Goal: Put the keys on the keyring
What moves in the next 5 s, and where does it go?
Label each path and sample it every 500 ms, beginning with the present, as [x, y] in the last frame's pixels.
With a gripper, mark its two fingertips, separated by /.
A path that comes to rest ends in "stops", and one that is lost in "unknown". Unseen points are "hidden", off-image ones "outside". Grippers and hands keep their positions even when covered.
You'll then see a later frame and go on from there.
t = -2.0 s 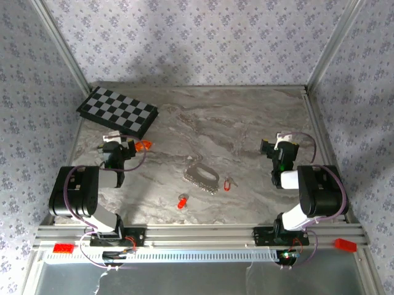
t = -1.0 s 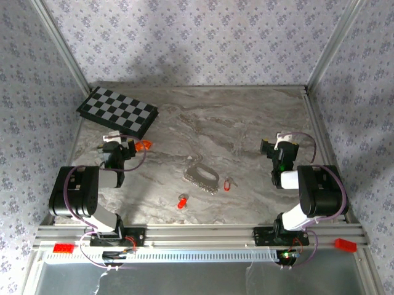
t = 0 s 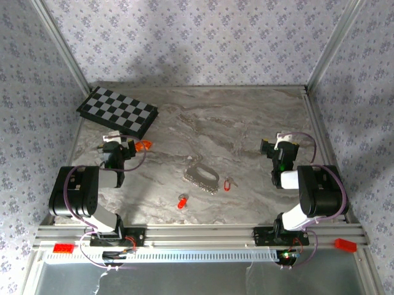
robot's left gripper: [106, 146]/[127, 141] [107, 145]/[128, 141] [105, 142]/[127, 138] [122, 137]/[144, 135] [156, 153]/[175, 153] [167, 163]/[184, 163] [179, 162]/[188, 162] [181, 164]/[187, 165] [184, 166]/[189, 166] stops
robot's right gripper: [268, 140]/[289, 143] [266, 138]/[288, 140] [268, 137]/[291, 140] [261, 134]/[284, 137] [240, 150]/[261, 148] [228, 166]/[247, 162] [223, 176]/[241, 173] stops

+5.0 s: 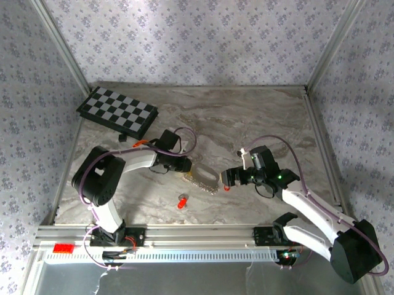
metal key organizer with rings: [201, 177] [201, 177] [201, 177] [203, 178] [198, 175] [199, 178] [194, 175] [193, 178] [194, 178] [195, 178] [197, 178]
robot's left gripper: [186, 168]/[190, 168] [186, 168]/[189, 168] [187, 168]/[188, 168] [187, 167]/[187, 167] [192, 162]/[192, 163] [191, 159]/[191, 160] [193, 166]/[193, 167] [195, 169]/[195, 169] [197, 169]/[197, 170] [198, 170]/[198, 170] [198, 166]/[199, 170]
robot's right gripper: [223, 176]/[240, 171] [223, 176]/[241, 171] [223, 174]/[241, 169] [222, 172]/[239, 167] [216, 166]/[227, 155] [213, 169]/[216, 156] [206, 171]/[208, 161] [203, 173]/[205, 163] [201, 174]/[202, 167] [201, 172]/[201, 170] [201, 170]/[201, 170]

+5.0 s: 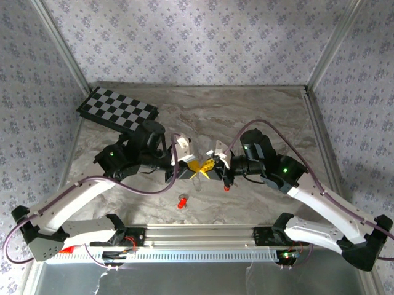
metal key organizer with rings: [197, 178] [199, 175] [206, 173] [204, 174] [203, 176] [201, 178] [199, 181] [198, 179] [197, 180] [201, 180] [200, 173]
robot's left gripper: [198, 166]/[199, 170] [193, 157]/[196, 166] [195, 153]/[197, 163] [199, 147]/[200, 155] [201, 152]/[201, 152] [199, 155]/[199, 155] [196, 165]/[196, 165] [197, 166]/[197, 166] [198, 167]/[198, 168] [198, 164]/[199, 170] [196, 154]/[198, 160]
robot's right gripper: [201, 170]/[201, 170] [206, 163]/[206, 163] [205, 154]/[205, 153] [205, 153]/[205, 153] [205, 154]/[205, 153] [210, 165]/[213, 153] [208, 169]/[210, 160] [203, 170]/[205, 161] [202, 169]/[202, 166] [202, 167]/[202, 167] [203, 158]/[203, 158]

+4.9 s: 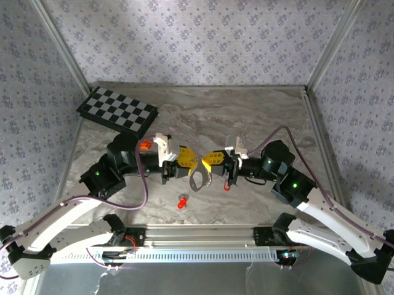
metal key organizer with rings: [200, 175] [202, 165] [203, 169] [202, 171] [200, 176] [199, 179] [200, 177] [201, 170] stops
robot's left gripper: [195, 156]/[197, 163] [199, 151]/[200, 157] [201, 152]/[201, 152] [201, 156]/[201, 156] [201, 161]/[201, 161] [201, 162]/[201, 162] [200, 161]/[200, 163] [195, 154]/[196, 160] [199, 150]/[200, 158] [201, 152]/[202, 156] [202, 153]/[202, 154]
robot's right gripper: [203, 160]/[203, 160] [204, 154]/[204, 154] [204, 154]/[204, 154] [212, 162]/[215, 152] [208, 166]/[210, 158] [204, 165]/[205, 161] [202, 164]/[202, 164] [205, 159]/[205, 159] [205, 157]/[205, 156] stops

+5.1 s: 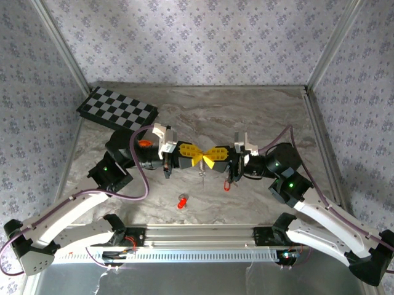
metal key organizer with rings: [203, 171] [197, 167] [190, 171] [191, 173] [192, 173] [192, 172] [193, 171] [193, 172] [192, 172] [189, 173] [186, 175]
robot's left gripper: [202, 153]/[202, 154] [195, 152]/[195, 152] [185, 155]/[185, 155] [186, 159]/[186, 159] [189, 160]/[189, 161] [189, 160]/[189, 160] [188, 160]/[188, 160] [188, 160]/[188, 160] [188, 160]/[188, 160] [187, 160]/[187, 160] [178, 164]/[179, 164]
robot's right gripper: [204, 156]/[204, 156] [208, 161]/[215, 144] [222, 158]/[238, 157] [223, 170]/[236, 171] [224, 174]/[234, 175] [223, 175]/[231, 176] [223, 177]/[229, 177] [223, 178]/[228, 178] [223, 181]/[228, 181] [221, 182]/[229, 178] [222, 188]/[228, 182]

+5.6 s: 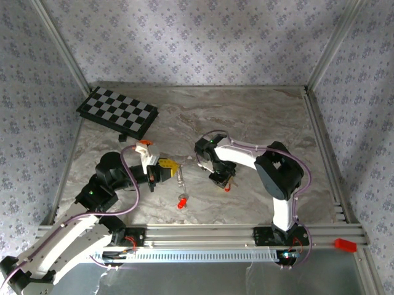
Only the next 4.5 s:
metal key organizer with rings: [181, 178] [181, 178] [181, 178] [181, 178] [181, 179] [184, 177] [186, 175] [188, 174] [189, 173] [191, 173]
key with red tag: [229, 184] [228, 185] [227, 185] [224, 184] [214, 174] [204, 163] [199, 160] [196, 162] [194, 164] [193, 166]
robot's left gripper: [177, 165]/[177, 165] [177, 165]/[177, 165] [177, 164]/[177, 164] [177, 164]/[177, 164] [176, 164]/[176, 165] [179, 163]/[179, 163] [183, 161]/[183, 161] [185, 159]/[185, 159] [186, 160]/[186, 160] [187, 161]/[187, 161]
robot's right gripper: [225, 185]/[229, 180] [226, 185]/[229, 180] [227, 183]/[228, 181] [223, 181]/[223, 181] [215, 173]/[215, 173] [206, 160]/[206, 159] [200, 157]/[200, 157] [199, 161]/[199, 160] [196, 163]/[196, 163] [196, 165]/[196, 164]

